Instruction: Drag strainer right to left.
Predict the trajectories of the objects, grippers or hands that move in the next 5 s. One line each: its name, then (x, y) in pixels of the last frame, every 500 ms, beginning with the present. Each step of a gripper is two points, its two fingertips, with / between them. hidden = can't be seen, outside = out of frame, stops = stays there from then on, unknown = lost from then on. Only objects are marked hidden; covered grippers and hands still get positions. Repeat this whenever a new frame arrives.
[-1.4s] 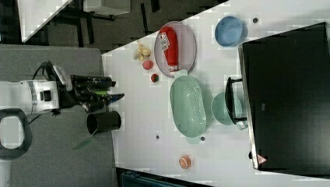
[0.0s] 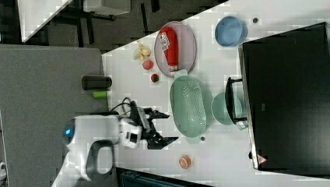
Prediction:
green oval strainer: (188, 107) (188, 107) (188, 108) (188, 108) (184, 110) (172, 114) (164, 114) (156, 113) (148, 113) (142, 115) (138, 116)
black two-finger gripper: (170, 116)/(178, 138) (178, 101)/(185, 122) (186, 99)/(190, 120) (190, 103)/(193, 123) (188, 106)/(189, 125) (172, 109)/(174, 127) (163, 108)/(166, 126) (155, 106)/(157, 125) (146, 105)/(149, 124) (140, 108)/(142, 125) (131, 107)/(133, 124)

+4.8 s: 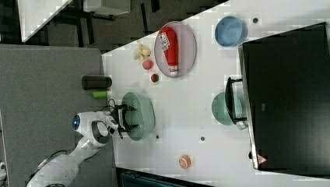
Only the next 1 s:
black two-finger gripper: (137, 110)/(139, 126) (121, 103)/(125, 121) (106, 96)/(110, 116)

